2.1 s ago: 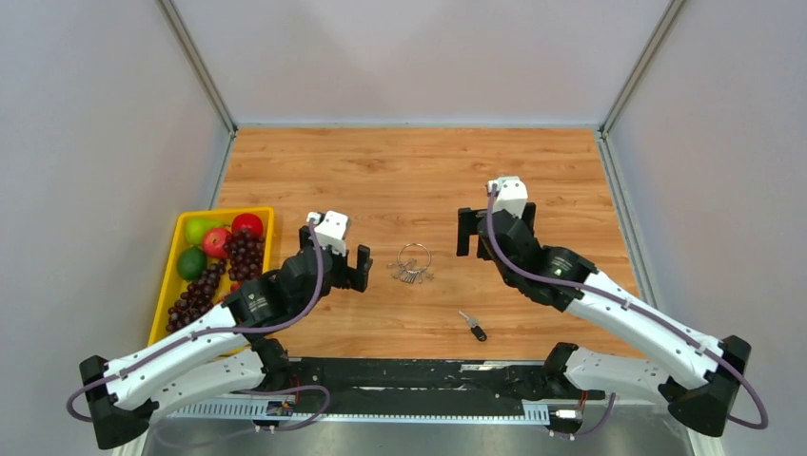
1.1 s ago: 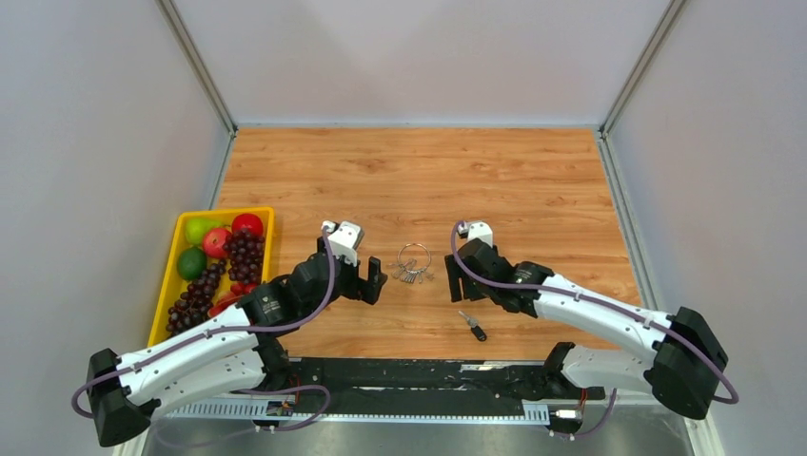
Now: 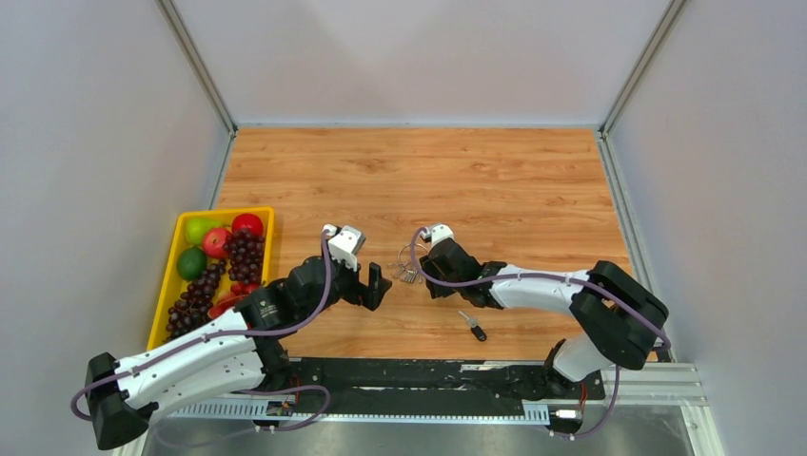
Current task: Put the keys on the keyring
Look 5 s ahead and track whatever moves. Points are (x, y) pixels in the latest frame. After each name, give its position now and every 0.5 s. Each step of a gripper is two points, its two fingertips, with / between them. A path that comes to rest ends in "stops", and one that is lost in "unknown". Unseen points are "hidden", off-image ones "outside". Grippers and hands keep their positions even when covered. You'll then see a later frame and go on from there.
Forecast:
large metal keyring with clips: (412, 263) (412, 263) (412, 263) (412, 265) (413, 272) (417, 283) (418, 284) (410, 277) (403, 276) stops
robot's left gripper: (360, 265)/(390, 281) (361, 266)/(391, 282) (362, 267)/(392, 283) (362, 267)/(392, 283) (364, 268)/(393, 285) (376, 271)/(400, 292) (385, 274)/(401, 301) (393, 264)/(409, 296) (394, 251)/(413, 286) (396, 245)/(414, 281) (406, 258)/(416, 282)
robot's right gripper: (428, 284)/(439, 278) (426, 277)/(433, 274) (425, 279)/(431, 276) (428, 279)/(429, 278) (434, 279)/(434, 279) (430, 271)/(430, 271) (432, 276)/(432, 276) (425, 273)/(425, 273) (418, 269)/(418, 269) (418, 274)/(418, 274) (413, 273)/(413, 273)

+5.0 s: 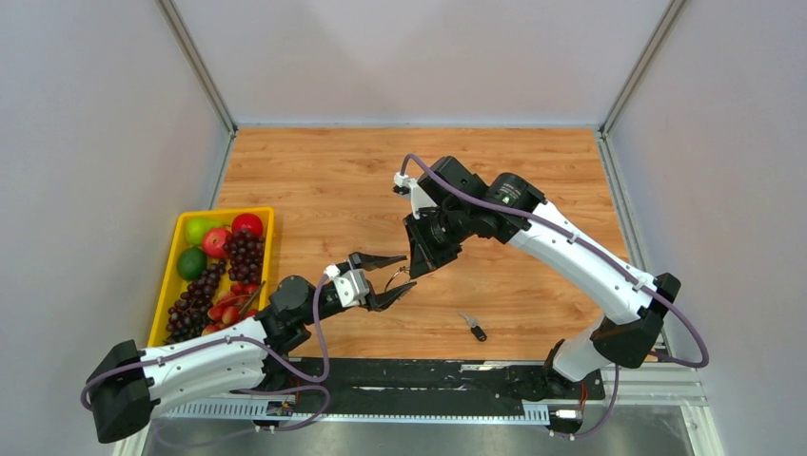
large metal keyring with clips: (397, 278) (397, 283) (395, 282) (395, 286) (388, 283) (382, 280) (382, 283) stops
robot's left gripper: (406, 257)/(416, 282) (412, 273)/(412, 273) (406, 274)/(406, 274) (404, 272)/(404, 272) (393, 261)/(393, 261) (388, 261)/(388, 261) (389, 266)/(389, 266) stops
robot's right gripper: (413, 273)/(413, 273) (412, 276)/(412, 276) (404, 275)/(412, 270) (414, 267)/(426, 258) (420, 267)/(432, 258) (426, 275)/(439, 265) (392, 263)/(401, 257) (383, 259)/(390, 254) (382, 256)/(387, 253) stops

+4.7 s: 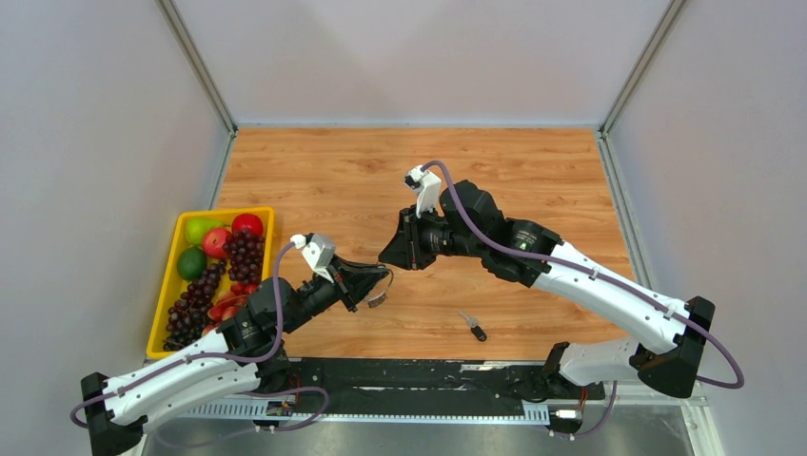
robot's left gripper: (387, 268)/(387, 268) (387, 268)/(387, 268) (384, 267)/(386, 269) (378, 261)/(388, 274) (370, 254)/(381, 270) (377, 256)/(387, 270) (382, 259)/(385, 263) stops

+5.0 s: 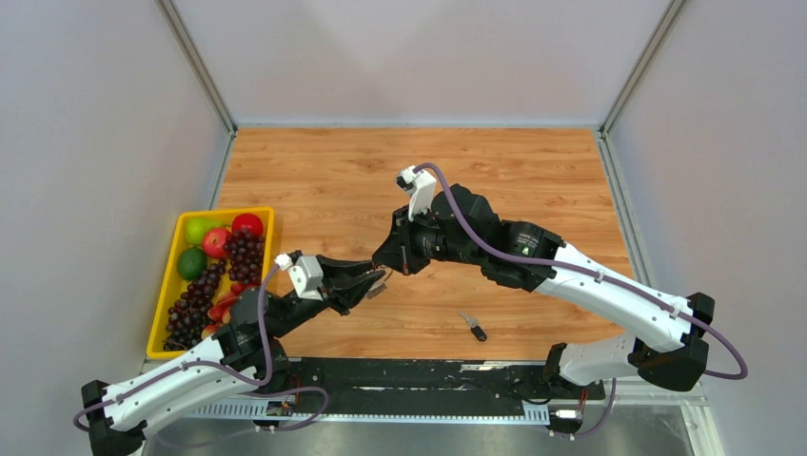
large metal keyring with clips: (378, 280) (377, 282) (380, 280) (377, 276) (368, 270) stops
key with black tag: (473, 326) (473, 326) (473, 326) (473, 326) (473, 326) (473, 326) (473, 326) (473, 326) (473, 326) (458, 321) (449, 301)
robot's left gripper: (380, 261)/(385, 270) (378, 262)/(382, 268) (380, 263)/(380, 263) (377, 260)/(377, 260) (368, 251)/(368, 251) (358, 248)/(358, 248) (360, 250)/(360, 250) stops
robot's right gripper: (375, 255)/(375, 255) (374, 256)/(374, 256) (375, 256)/(375, 256) (382, 255)/(389, 250) (410, 270)/(427, 263) (443, 309)/(461, 306) (465, 319)/(483, 319) (470, 315)/(491, 317) (465, 323)/(481, 324) (465, 320)/(465, 320) (450, 288)/(450, 288)

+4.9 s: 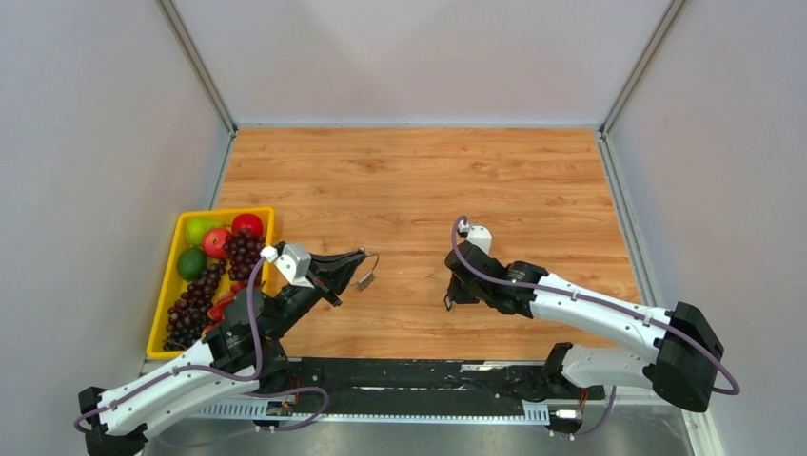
key with black tag: (449, 301) (451, 301) hidden hidden hidden hidden hidden hidden (447, 307) (432, 294) (421, 288)
robot's right gripper: (450, 290)/(450, 290) (456, 291)/(456, 291) (449, 306)/(449, 306) (443, 304)/(451, 302) (450, 307)/(462, 304) (450, 309)/(460, 306) (451, 310)/(457, 308) (454, 308)/(454, 308) (447, 299)/(447, 299) (431, 281)/(431, 281) (423, 278)/(423, 278)

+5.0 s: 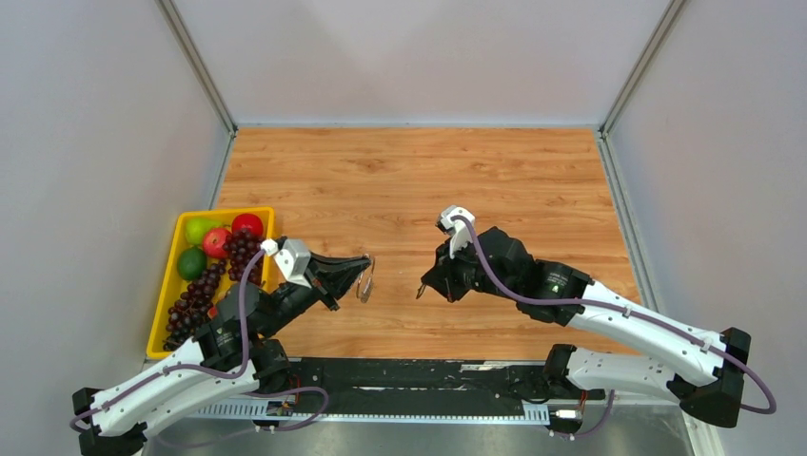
key with black tag: (421, 288) (405, 286) (388, 283) (383, 283) (378, 284) (376, 285) stops
robot's right gripper: (423, 278)/(423, 278) (401, 275)/(401, 275) (388, 273)/(388, 273) (385, 274)/(385, 274) (380, 272)/(380, 272) (377, 269)/(377, 269) (373, 269)/(373, 269) stops

